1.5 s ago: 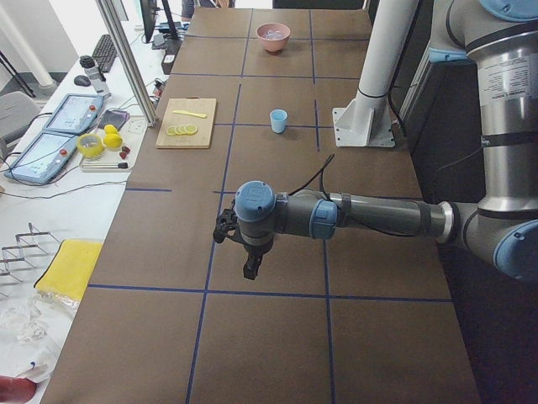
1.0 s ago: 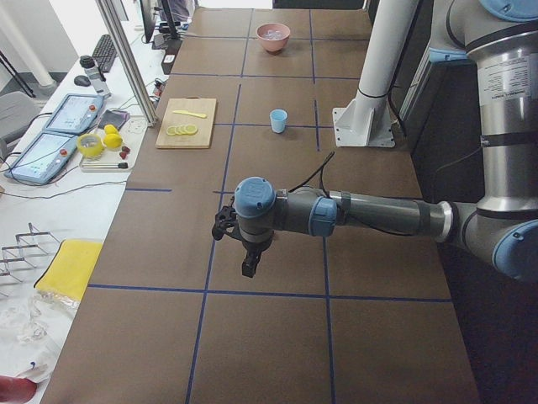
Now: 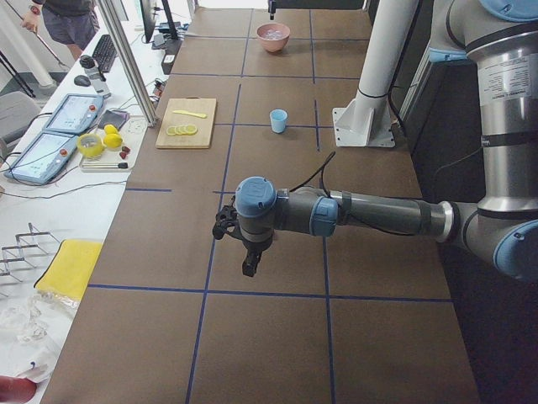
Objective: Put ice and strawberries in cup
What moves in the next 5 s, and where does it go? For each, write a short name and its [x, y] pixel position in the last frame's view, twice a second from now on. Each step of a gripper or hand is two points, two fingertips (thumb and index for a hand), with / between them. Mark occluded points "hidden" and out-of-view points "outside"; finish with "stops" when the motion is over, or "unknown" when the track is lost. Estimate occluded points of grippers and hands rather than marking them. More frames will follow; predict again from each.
clear ice cube: [272, 34] [272, 34] [272, 34] [272, 34] [272, 34] [272, 34] [272, 34] [271, 33] [270, 31] [268, 36] [266, 45]
right gripper: [272, 19]/[272, 15] [268, 25]/[268, 20] [264, 30]/[264, 25] [266, 31]/[266, 27] [267, 32]/[267, 29] [269, 33]/[269, 30] [270, 33]/[270, 31] [271, 33]/[271, 31] [270, 31]/[270, 29] [268, 36]/[268, 33] [266, 45]/[266, 43]
hand on the left: [36, 31]/[33, 33] outside outside outside outside outside outside [89, 49]/[93, 52] [82, 61]/[85, 64] [79, 61]/[82, 64] [78, 53]/[82, 56]
hand on the right: outside outside [70, 40]/[74, 45] [84, 41]/[89, 43] [98, 42]/[104, 41] [101, 42]/[107, 41] [95, 42]/[100, 43] [90, 41]/[95, 44] outside outside outside

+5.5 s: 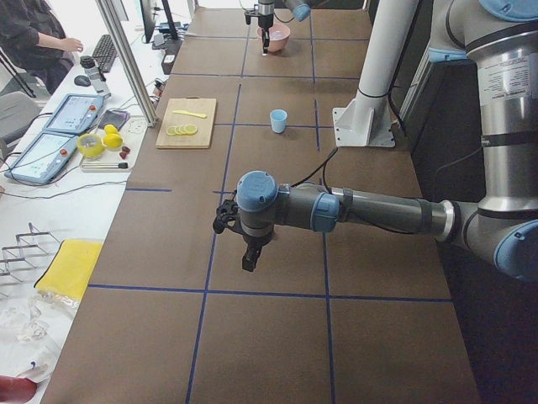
clear ice cube: [265, 54] [270, 82] [273, 102] hidden hidden hidden hidden hidden hidden hidden hidden
right gripper: [265, 54]/[265, 51] [270, 82]/[270, 80] [273, 102]/[273, 100] [271, 104]/[271, 100] [269, 106]/[269, 101] [267, 100]/[266, 95] [266, 72]/[263, 66] [265, 44]/[259, 37] [267, 30]/[259, 22] [272, 32]/[264, 25] [277, 35]/[269, 28]
hand on the left: [78, 46]/[82, 49] [71, 61]/[72, 65] [66, 71]/[65, 76] outside outside outside outside outside [64, 64]/[62, 69] [63, 68]/[60, 73] [62, 71]/[59, 76]
hand on the right: [77, 42]/[82, 45] outside outside outside outside [103, 43]/[110, 40] outside outside outside outside outside

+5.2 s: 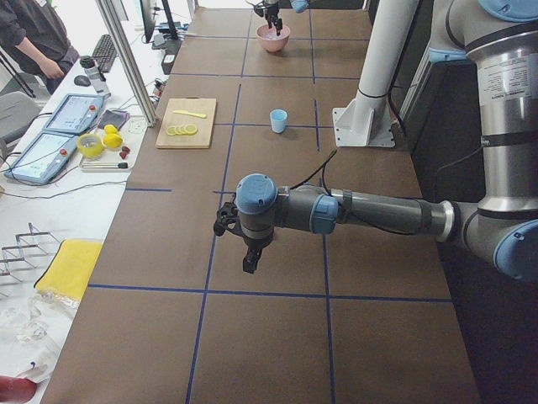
clear ice cube: [276, 37] [276, 37] [276, 37] [273, 37] [267, 35] [261, 34] [258, 47] [263, 75] [271, 91] [280, 107] hidden
right gripper: [278, 35]/[271, 29] [278, 36]/[272, 31] [277, 37]/[273, 33] [274, 36]/[272, 34] [268, 35]/[266, 32] [262, 34]/[261, 31] [260, 47]/[259, 44] [265, 75]/[264, 73] [273, 91]/[272, 88] [281, 107]/[280, 104] [276, 103]/[275, 100]

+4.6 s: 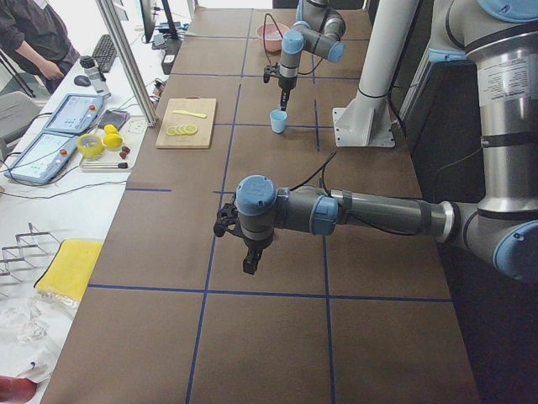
right gripper: [282, 110]/[282, 108] [274, 101]/[274, 97] [266, 92]/[266, 87] [261, 69]/[260, 63] [264, 42]/[260, 35] [273, 31]/[268, 24] [276, 30]/[271, 22] [277, 33]/[272, 25] [279, 35]/[274, 28] [281, 36]/[277, 30] [281, 37]/[279, 33]

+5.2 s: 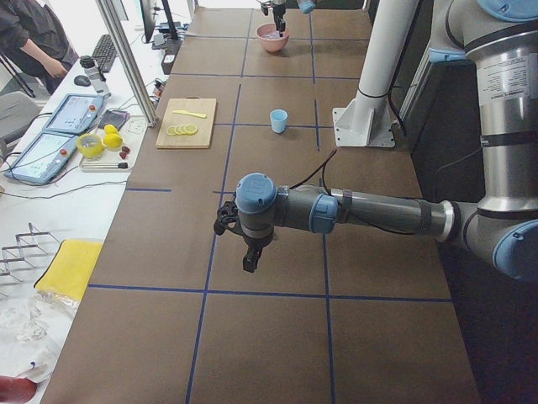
clear ice cube: [280, 36] [277, 35] [274, 34] [263, 43] [259, 57] [268, 79] [278, 101] hidden hidden hidden hidden
right gripper: [281, 37]/[279, 35] [277, 35]/[276, 33] [274, 34]/[273, 32] [263, 43]/[262, 41] [260, 57]/[259, 54] [269, 79]/[268, 76] [278, 101]/[278, 98] [283, 112]/[282, 107] [283, 114]/[282, 106] [275, 99]/[272, 91] [261, 75]/[257, 65]

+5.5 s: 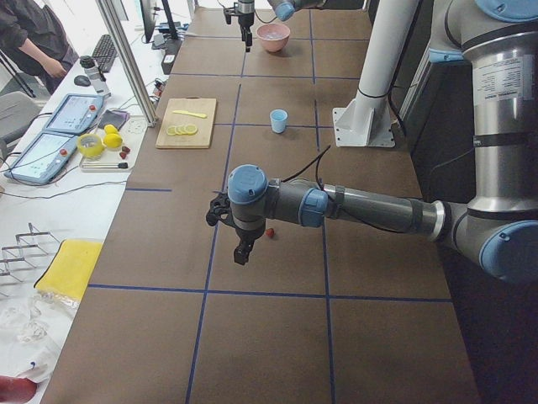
red strawberry: [270, 233] [270, 233] [270, 233] [270, 233] [270, 233] [270, 233] [270, 233] hidden hidden hidden [272, 218]
left gripper: [235, 262]/[243, 264] [230, 256]/[237, 259] [225, 251]/[232, 254] [235, 248]/[240, 245] [244, 245]/[248, 237] [255, 246]/[259, 234] [264, 247]/[267, 235] [267, 243]/[270, 232] [268, 235]/[271, 226] [270, 227]/[272, 221] [271, 221]/[272, 217]

